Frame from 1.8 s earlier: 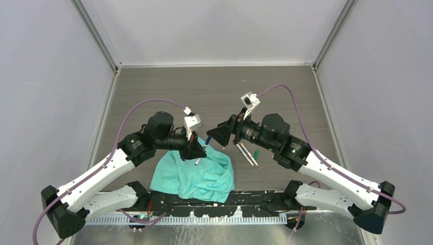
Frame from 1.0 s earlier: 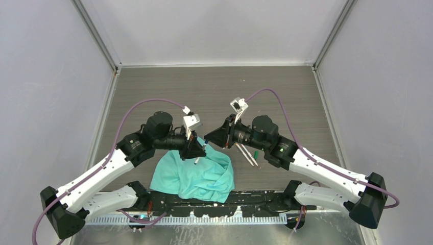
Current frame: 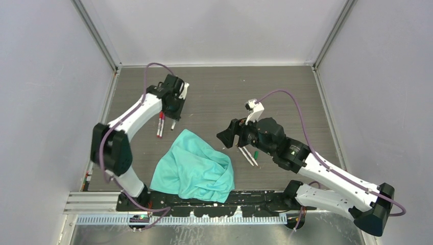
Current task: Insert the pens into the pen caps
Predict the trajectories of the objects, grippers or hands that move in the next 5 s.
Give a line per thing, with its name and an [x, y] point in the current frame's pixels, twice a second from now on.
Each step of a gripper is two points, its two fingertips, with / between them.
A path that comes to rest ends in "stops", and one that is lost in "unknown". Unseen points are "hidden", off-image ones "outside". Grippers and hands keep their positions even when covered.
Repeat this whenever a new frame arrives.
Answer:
white pen with blue cap: [177, 118] hidden [169, 127] stops
robot's left gripper: [176, 119]/[177, 119] [164, 124]/[166, 125] [163, 125]/[167, 126] [158, 112]/[174, 114] [161, 119]/[180, 124] stops
robot's right gripper: [218, 134]/[232, 129] [219, 139]/[233, 134] [217, 140]/[231, 135] [227, 141]/[240, 137] [242, 158]/[249, 158] [246, 161]/[251, 161] [245, 161]/[251, 160] [243, 163]/[248, 162] [244, 162]/[252, 160] [245, 162]/[249, 160] [244, 162]/[246, 161]

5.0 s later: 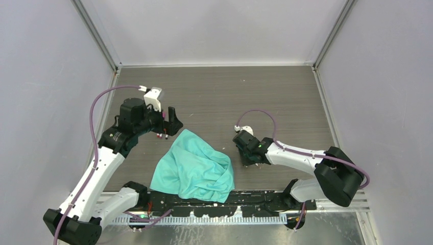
white pen with yellow end: hidden [231, 152] [220, 168] [221, 181] [219, 182] [218, 183] [212, 174] [198, 152] [185, 130] [181, 124] [181, 124]
robot's left gripper: [164, 118]/[182, 123] [179, 125]/[193, 137] [200, 149]/[204, 172] [209, 162]/[209, 184] [212, 175]/[212, 182] [211, 179]/[211, 180] [208, 161]/[208, 163] [186, 124]/[187, 124] stops
robot's right gripper: [244, 162]/[246, 161] [235, 159]/[237, 158] [226, 175]/[227, 174] [221, 185]/[222, 185] [216, 184]/[217, 184] [215, 181]/[216, 181] [221, 145]/[233, 144] [244, 133]/[257, 133] [248, 134]/[256, 134] stops

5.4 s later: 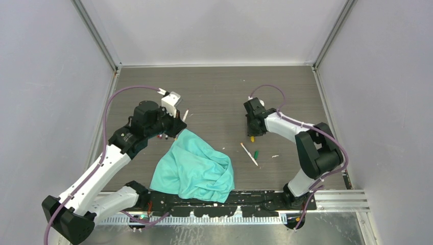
white pen with yellow end: [181, 124] [190, 130] [196, 135] stops
yellow pen cap: [252, 139] [242, 132] [219, 121] [209, 116] [206, 116] [206, 116] [206, 116] [206, 116] [205, 117] [203, 119] [200, 122]
robot's left gripper: [185, 124]/[185, 124] [194, 129]/[194, 130] [201, 136]/[201, 136] [202, 136]/[202, 137] [202, 137]/[202, 137] [202, 137]/[202, 137] [202, 136]/[202, 137] [202, 136]/[202, 137] [201, 135]/[202, 136] stops
robot's right gripper: [251, 135]/[254, 135] [240, 127]/[243, 127] [217, 115]/[220, 115] [208, 110]/[210, 110] [206, 109]/[208, 108] [205, 109]/[207, 109] [205, 109]/[207, 109] [205, 109]/[207, 109] [204, 110]/[206, 110] [204, 111]/[205, 111] [201, 117]/[203, 116]

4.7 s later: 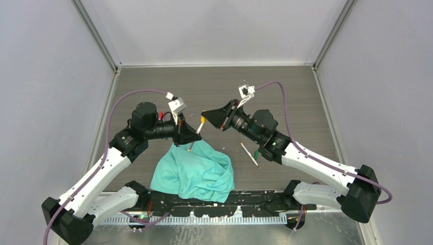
white pen with yellow end: [196, 136] [193, 137] [192, 137] [194, 136] [194, 139] [193, 142] [191, 152] [190, 143] [186, 131] [179, 125] [174, 126]
yellow pen cap: [202, 119] [199, 123] [198, 122] [200, 122] [199, 127] [198, 131] [196, 140] [196, 129] [192, 118] [184, 114] [180, 114]
robot's left gripper: [200, 135]/[201, 136] [198, 134]/[198, 135] [196, 134]/[197, 134] [199, 135]/[199, 136] [200, 137]/[200, 138] [199, 141]/[199, 142] [197, 149]/[197, 150] [197, 150]/[197, 150] [190, 123]/[191, 124] [180, 122]/[181, 123] [174, 126]/[175, 126]
robot's right gripper: [202, 113]/[204, 112] [200, 119]/[202, 118] [196, 128]/[204, 124] [199, 119]/[209, 112] [197, 121]/[198, 120] [194, 128]/[196, 126] [192, 137]/[193, 136] [195, 140]/[197, 138] [231, 111]/[246, 111] [237, 125]/[252, 126] [238, 129]/[253, 130]

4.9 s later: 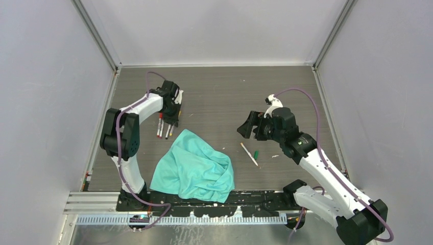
white pen with green tip: [250, 154] [250, 154] [250, 154] [250, 154] [250, 154] [250, 154] [250, 154] [252, 154] hidden hidden [222, 177]
robot's left gripper: [175, 125]/[176, 125] [169, 126]/[174, 126] [164, 111]/[177, 112] [159, 114]/[177, 117] [159, 114]/[177, 117] [159, 114]/[177, 117] [159, 113]/[177, 117] [159, 113]/[177, 117] [159, 113]/[177, 118] [184, 127]/[196, 142] [210, 160]/[210, 180]
robot's right gripper: [238, 129]/[253, 130] [239, 131]/[254, 132] [242, 136]/[254, 138] [249, 154]/[257, 156] [250, 159]/[258, 160] [251, 160]/[257, 161] [251, 161]/[257, 161] [250, 163]/[256, 163] [251, 162]/[251, 162] [233, 160]/[233, 160] [223, 177]/[223, 176]

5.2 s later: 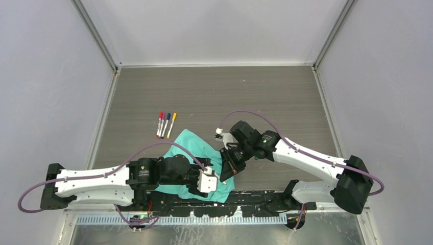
white pen with green tip: [222, 177] [221, 180] [221, 183] hidden [180, 119] [180, 119] [181, 119] [186, 122] [197, 127] stops
green pen cap: [256, 155] [256, 155] [256, 155] [256, 155] [256, 155] [257, 155] [257, 156] [248, 147] [225, 122] [208, 111] [202, 107]
robot's left gripper: [213, 165]/[211, 184] [214, 171]/[212, 179] [212, 173]/[212, 174] [196, 131]/[196, 132] [182, 118]/[183, 119] [183, 119]/[183, 119] [183, 119]/[184, 119] [190, 124]/[190, 124] [201, 128]/[201, 128] stops
robot's right gripper: [221, 179]/[222, 179] [219, 181]/[220, 181] [218, 175]/[223, 173] [248, 142]/[261, 143] [255, 152]/[264, 152] [254, 153]/[259, 153] [255, 153]/[258, 153] [250, 145]/[253, 146] [224, 118]/[227, 118] [207, 104]/[209, 104] [202, 101]/[204, 101]

